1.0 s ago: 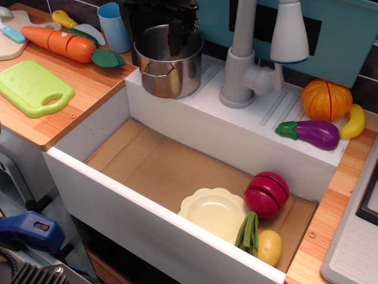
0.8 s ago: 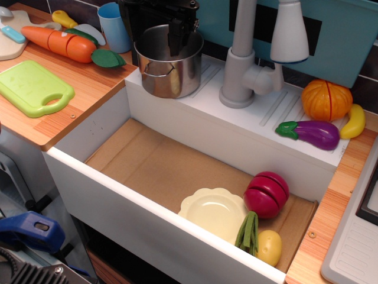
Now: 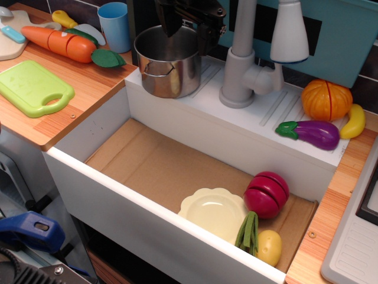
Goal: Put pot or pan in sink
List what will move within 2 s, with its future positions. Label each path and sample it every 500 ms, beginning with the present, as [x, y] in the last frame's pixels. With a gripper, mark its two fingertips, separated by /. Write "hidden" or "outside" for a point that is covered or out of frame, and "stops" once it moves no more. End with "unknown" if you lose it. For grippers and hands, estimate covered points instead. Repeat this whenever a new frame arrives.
silver metal pot: [169, 62] [169, 62] [169, 62] [165, 64] [157, 73]
black robot gripper: [169, 37]/[203, 56] [172, 55]/[202, 75] [170, 70]/[200, 91] [182, 82]/[191, 89] [182, 92]/[188, 95]

